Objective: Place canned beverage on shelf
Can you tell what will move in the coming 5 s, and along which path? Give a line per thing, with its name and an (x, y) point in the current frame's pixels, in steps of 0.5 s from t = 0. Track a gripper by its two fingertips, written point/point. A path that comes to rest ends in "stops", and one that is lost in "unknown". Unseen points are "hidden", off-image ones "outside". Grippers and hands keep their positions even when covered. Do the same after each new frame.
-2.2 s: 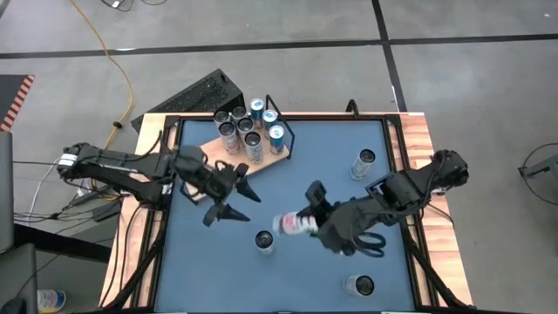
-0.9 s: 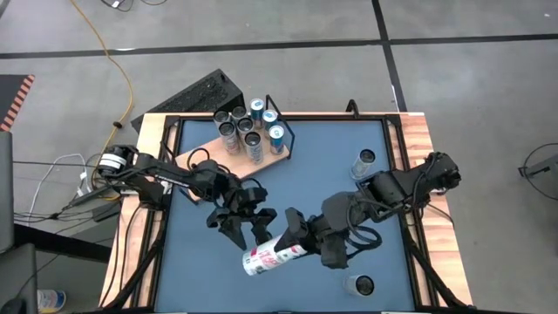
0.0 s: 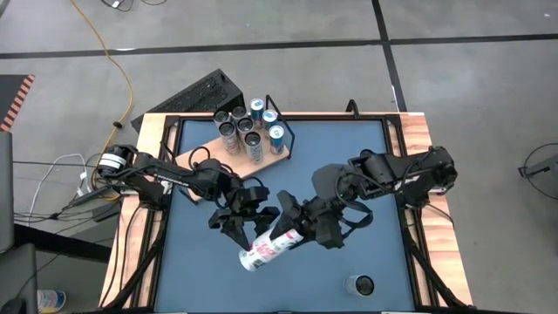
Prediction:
white can with pink label: (270, 248) (271, 247) (265, 232) (265, 231) (263, 230) (260, 208) (257, 185) (253, 166) (245, 166) (236, 165) (235, 167)
robot's left gripper: (266, 249)/(247, 249) (268, 250)/(251, 251) (275, 248)/(253, 250) (272, 249)/(255, 250) (271, 247)/(257, 248) (279, 232)/(265, 236) (289, 172)/(289, 186) (266, 162)/(269, 180) (255, 157)/(259, 175) stops
robot's right gripper: (285, 241)/(271, 233) (283, 238)/(269, 229) (280, 231)/(266, 221) (281, 233)/(267, 223) (278, 233)/(263, 217) (293, 219)/(285, 190) (304, 185)/(317, 159) (263, 196)/(270, 167) (260, 187)/(258, 158) (259, 178)/(257, 148) (256, 181)/(253, 148)

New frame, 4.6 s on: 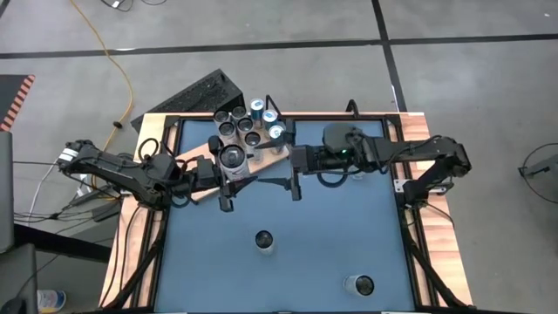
white can with pink label: (235, 165) (236, 167) (239, 170) (244, 171) (245, 172) (246, 172) (249, 175) (254, 181) (256, 185) stops
robot's left gripper: (254, 156)/(258, 174) (255, 157)/(259, 176) (257, 160)/(261, 179) (263, 162)/(266, 180) (264, 162)/(267, 181) (265, 163)/(268, 183) (255, 166)/(259, 191) (218, 157)/(223, 179) (240, 170)/(240, 196) (250, 173)/(249, 200) (257, 171)/(256, 197)
robot's right gripper: (257, 179)/(255, 149) (254, 182)/(249, 150) (250, 184)/(244, 152) (251, 186)/(244, 154) (243, 188)/(237, 160) (243, 185)/(239, 163) (244, 185)/(240, 166) (254, 194)/(249, 177) (258, 196)/(254, 180) stops

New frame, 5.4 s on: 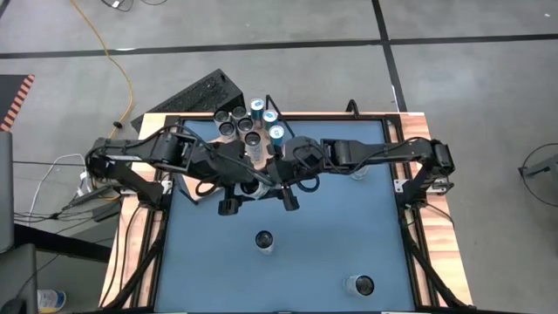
white can with pink label: (256, 186) (257, 186) (253, 188) (254, 191) (254, 188) (250, 181) (246, 174) (239, 164) (241, 174) (232, 164) (231, 156)
robot's left gripper: (257, 173)/(255, 198) (259, 175)/(258, 200) (256, 176)/(254, 201) (256, 182)/(253, 205) (256, 181)/(255, 200) (252, 180)/(250, 198) (240, 167)/(241, 185) (231, 155)/(233, 172) (235, 163)/(237, 180) (226, 158)/(230, 173) (225, 149)/(227, 163)
robot's right gripper: (258, 196)/(254, 180) (260, 196)/(256, 180) (256, 200)/(252, 184) (257, 201)/(253, 186) (257, 201)/(253, 185) (265, 205)/(259, 182) (298, 193)/(291, 169) (377, 162)/(373, 134) (393, 161)/(390, 137) (382, 170)/(380, 147) (382, 171)/(379, 148)

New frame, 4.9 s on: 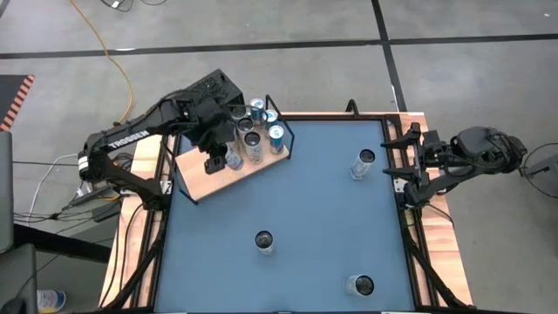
robot's left gripper: (224, 148)/(227, 163) (224, 149)/(227, 163) (226, 151)/(228, 164) (227, 149)/(230, 161) (231, 148)/(234, 160) (232, 146)/(235, 158) (235, 143)/(239, 158) (232, 144)/(235, 160) (224, 137)/(229, 154) (215, 139)/(222, 156) (240, 177)/(244, 198)
robot's right gripper: (382, 171)/(379, 148) (381, 171)/(379, 148) (381, 172)/(379, 149) (381, 172)/(379, 149) (381, 172)/(379, 149) (381, 172)/(379, 149) (381, 172)/(379, 149) (381, 173)/(379, 150) (381, 173)/(379, 150) (380, 173)/(379, 151) (366, 180)/(366, 158)

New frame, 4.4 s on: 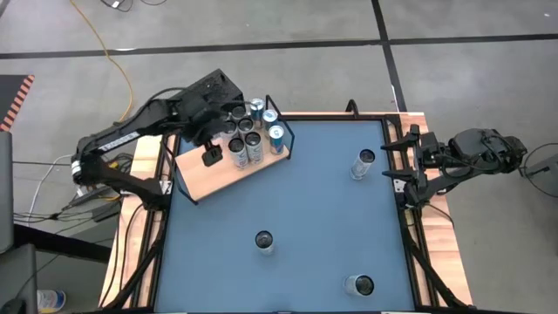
white can with black lettering: (363, 164) (363, 164) (363, 164) (363, 164) (363, 164) (363, 164) hidden hidden (344, 174) (330, 201) (314, 229)
robot's left gripper: (215, 133)/(222, 151) (233, 165)/(238, 186) (246, 189)/(251, 210) (246, 189)/(250, 211) (245, 190)/(250, 212) (244, 190)/(249, 212) (245, 190)/(249, 212) (245, 189)/(249, 210) (245, 189)/(250, 210) (261, 198)/(258, 221) (269, 202)/(258, 223)
robot's right gripper: (381, 173)/(379, 150) (370, 178)/(370, 156) (355, 158)/(368, 139) (363, 156)/(380, 147) (361, 157)/(379, 147) (358, 157)/(376, 147) (355, 167)/(371, 158) (355, 169)/(364, 163) (339, 177)/(343, 166) (335, 211)/(328, 199) (325, 229)/(317, 217)

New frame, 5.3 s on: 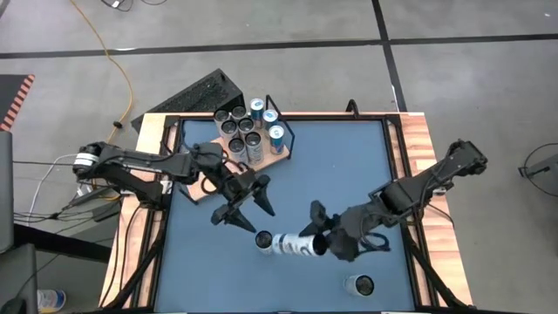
white can with black lettering: (299, 245) (290, 251) (282, 257) (276, 255) (272, 246) (269, 238) (270, 235) (277, 228) (291, 192) stops
robot's left gripper: (273, 216)/(256, 231) (282, 228)/(262, 236) (281, 236)/(263, 244) (277, 246)/(259, 254) (277, 249)/(259, 257) (277, 248)/(264, 255) (277, 248)/(263, 255) (287, 239)/(275, 248) (301, 193)/(301, 208) stops
robot's right gripper: (313, 248)/(303, 239) (301, 256)/(291, 250) (293, 259)/(283, 253) (287, 248)/(277, 241) (283, 239)/(273, 230) (283, 240)/(271, 228) (287, 242)/(274, 224) (316, 198)/(313, 172) (338, 172)/(347, 154) (318, 198)/(324, 176) (332, 194)/(340, 174)

